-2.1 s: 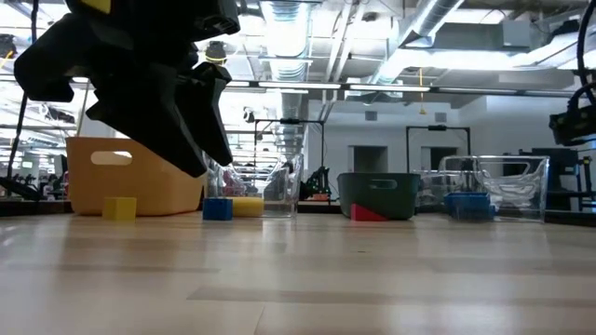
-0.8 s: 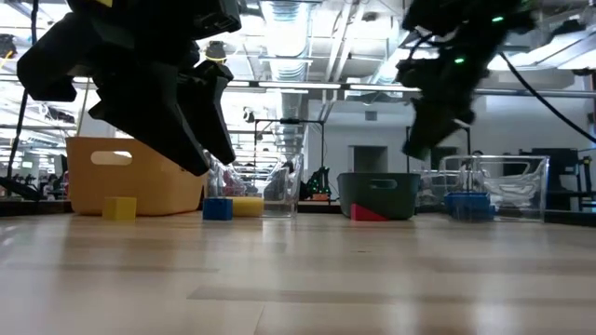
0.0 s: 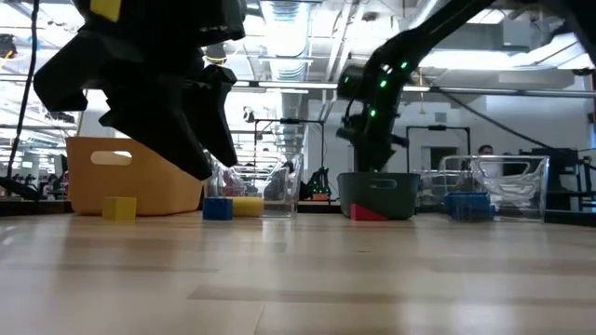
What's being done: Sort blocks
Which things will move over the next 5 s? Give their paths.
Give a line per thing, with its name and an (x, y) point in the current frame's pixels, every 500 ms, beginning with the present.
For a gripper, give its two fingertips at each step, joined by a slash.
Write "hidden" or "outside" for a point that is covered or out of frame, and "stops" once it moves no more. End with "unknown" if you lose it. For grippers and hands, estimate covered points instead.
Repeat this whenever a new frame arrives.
robot's left gripper: (233, 165)/(209, 178) (230, 167)/(205, 180) (222, 170)/(198, 181) (216, 169)/(190, 180) (221, 163)/(196, 172) (222, 161)/(196, 170) (218, 162)/(192, 171) (215, 163)/(188, 171) (209, 154)/(181, 169) (180, 180)/(148, 201) (179, 177)/(147, 198)
robot's right gripper: (362, 173)/(369, 173) (360, 181)/(373, 181) (398, 114)/(397, 119) outside outside outside outside outside (404, 170)/(401, 167) (359, 161)/(364, 162) (358, 189)/(368, 188)

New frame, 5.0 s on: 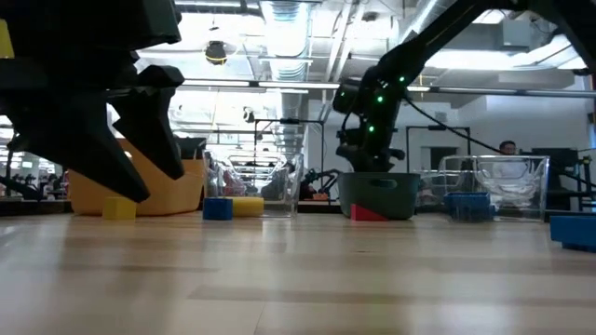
long blue toy brick: (579, 232) (579, 232) (579, 232) (579, 232) (564, 227) (496, 159) (465, 141) (470, 179) (468, 198) stops
robot's left gripper: (179, 177)/(147, 198) (178, 177)/(146, 197) (191, 162)/(161, 178) (215, 137)/(185, 146) (211, 141)/(181, 151) (184, 156)/(152, 169) (183, 154)/(151, 168) (190, 150)/(158, 167) (198, 144)/(170, 161) (192, 149)/(163, 163) (206, 149)/(180, 163)
robot's right gripper: (358, 189)/(368, 188) (368, 142)/(376, 141) (525, 130)/(498, 138) outside/(561, 211) outside/(566, 246) (476, 165)/(467, 162) (455, 137)/(460, 134) (463, 185)/(473, 181) (456, 156)/(468, 152) (542, 150)/(540, 156) outside

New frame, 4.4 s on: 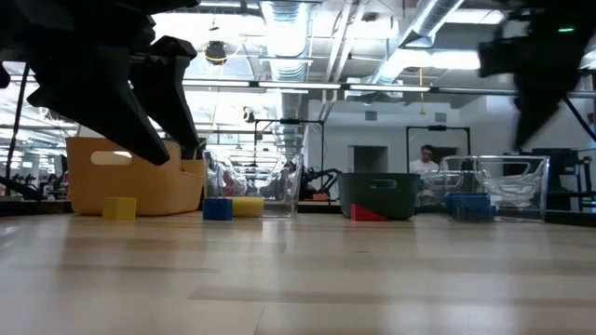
robot's left gripper: (195, 147)/(166, 161) (202, 149)/(174, 164) (209, 150)/(183, 163) (211, 151)/(186, 163) (210, 151)/(185, 164) (205, 154)/(178, 169) (216, 156)/(194, 173) (200, 184)/(178, 205) (262, 160)/(245, 178) (310, 140)/(301, 156) (329, 155)/(314, 173)
robot's right gripper: (507, 142)/(509, 147) outside outside outside outside (527, 127)/(514, 126) (464, 153)/(461, 150) (474, 191)/(474, 187) (448, 118)/(456, 115) (445, 83)/(453, 90) (422, 47)/(432, 59)

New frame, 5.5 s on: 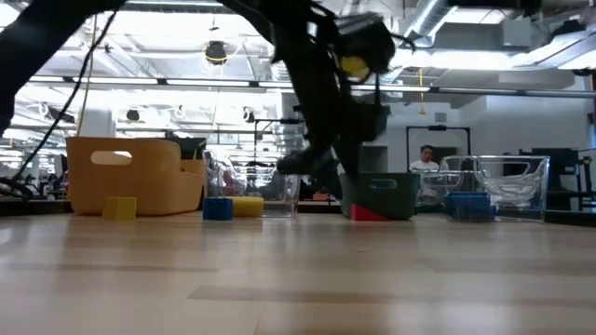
red wedge block: (365, 214) (365, 214) (365, 214) (365, 214) (365, 214) (374, 218) (384, 222) (384, 222) (384, 222) (380, 205) (320, 149)
robot's left gripper: (354, 183)/(338, 198) (369, 196)/(348, 210) (384, 189)/(373, 205) (369, 198)/(370, 207) (369, 199)/(373, 207) (372, 216)/(372, 220) (390, 198)/(381, 206) (393, 188)/(376, 198) (386, 218)/(365, 231) (365, 229)/(355, 234) (319, 129)/(313, 133)
robot's right gripper: outside/(447, 2) outside outside outside stops

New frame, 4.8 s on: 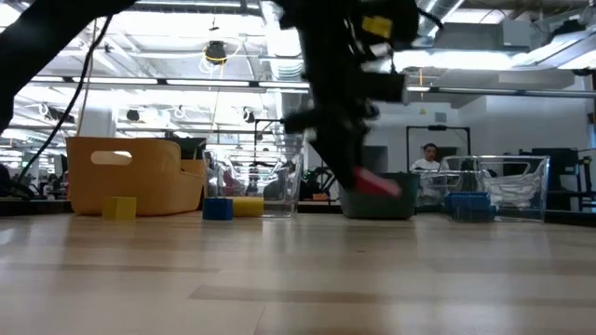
red wedge block: (374, 183) (239, 97) hidden hidden hidden hidden hidden hidden hidden hidden hidden
robot's left gripper: (357, 188)/(350, 193) (239, 98)/(236, 100) (145, 146)/(151, 148) (114, 183)/(120, 185) (118, 171)/(124, 173) (161, 118)/(163, 116) (150, 124)/(121, 132) (135, 179)/(95, 187) (140, 197)/(100, 202) (127, 205)/(88, 208) (119, 211)/(98, 213)

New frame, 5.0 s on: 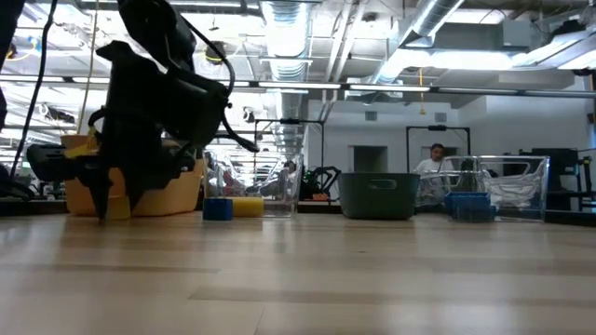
yellow cube: (116, 208) (179, 149) (235, 121) (232, 183) (233, 205) (233, 205) (233, 205) hidden hidden hidden hidden
small blue block: (217, 208) (217, 208) (217, 208) (217, 208) (217, 208) (217, 208) (212, 209) (200, 209) (194, 209) (192, 208) (192, 205)
clear plastic bin: (253, 184) (253, 184) (253, 184) (253, 184) (253, 184) (253, 184) (249, 184) (239, 184) stops
long yellow block: (244, 207) (244, 207) (244, 207) (244, 207) (244, 207) (244, 207) (240, 207) (231, 207) stops
robot's left gripper: (119, 211)/(98, 213) (181, 161)/(166, 166) (241, 122)/(240, 124) (232, 183)/(234, 185) (256, 139)/(255, 142) (261, 147)/(243, 156) (233, 206)/(211, 215) (213, 208)/(189, 215) (198, 203)/(171, 207) (193, 215)/(171, 216) (204, 193)/(193, 195)

